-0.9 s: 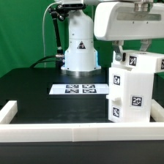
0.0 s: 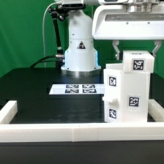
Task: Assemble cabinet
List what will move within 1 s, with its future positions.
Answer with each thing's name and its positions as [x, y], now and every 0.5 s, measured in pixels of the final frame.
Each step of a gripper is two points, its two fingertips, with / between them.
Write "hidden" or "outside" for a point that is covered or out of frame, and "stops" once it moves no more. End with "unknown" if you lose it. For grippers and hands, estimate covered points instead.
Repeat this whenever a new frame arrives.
white cabinet top: [138, 62] [133, 61] [132, 61]
gripper: [122, 60]/[147, 60] [126, 60]/[151, 61] [127, 60]/[153, 62]

